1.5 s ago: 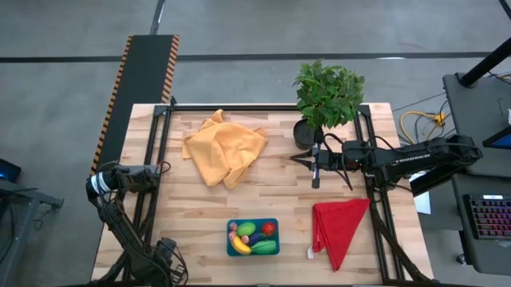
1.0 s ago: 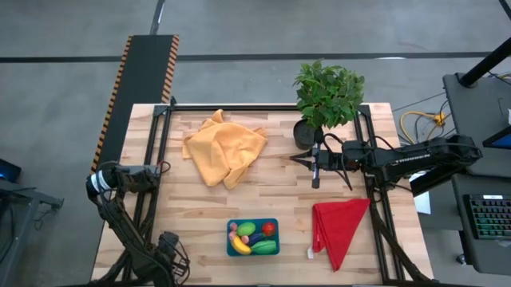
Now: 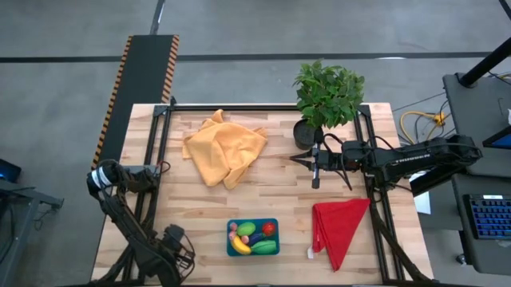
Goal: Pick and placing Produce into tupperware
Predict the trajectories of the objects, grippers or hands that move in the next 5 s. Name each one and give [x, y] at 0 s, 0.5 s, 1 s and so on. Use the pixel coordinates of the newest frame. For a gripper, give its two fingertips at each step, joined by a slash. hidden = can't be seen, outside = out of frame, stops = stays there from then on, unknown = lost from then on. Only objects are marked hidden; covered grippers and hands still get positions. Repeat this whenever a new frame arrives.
yellow toy banana: hidden hidden [217, 229] [225, 234] [236, 240] [242, 244] stops
robot's left gripper: [175, 248]/[175, 248] [194, 237]/[194, 237] [212, 224]/[212, 224] [238, 224]/[238, 224] [244, 233]/[245, 234] [249, 217]/[252, 228] [257, 200]/[258, 204] [246, 187]/[246, 187] [246, 181]/[246, 181] stops
robot's right gripper: [290, 158]/[290, 158] [290, 158]/[290, 158] [290, 158]/[290, 158] [290, 158]/[290, 158] [290, 158]/[290, 158] [290, 158]/[290, 158] [305, 166]/[305, 166] [329, 191]/[329, 191] [334, 180]/[334, 180] [324, 165]/[324, 165] [322, 161]/[322, 161]

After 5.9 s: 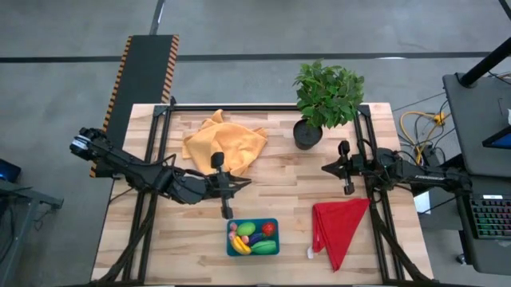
robot's left gripper: [247, 176]/[247, 176] [249, 174]/[250, 174] [233, 163]/[233, 164] [210, 159]/[210, 159] [200, 159]/[200, 159] [199, 162]/[199, 162] [201, 165]/[201, 165] stops

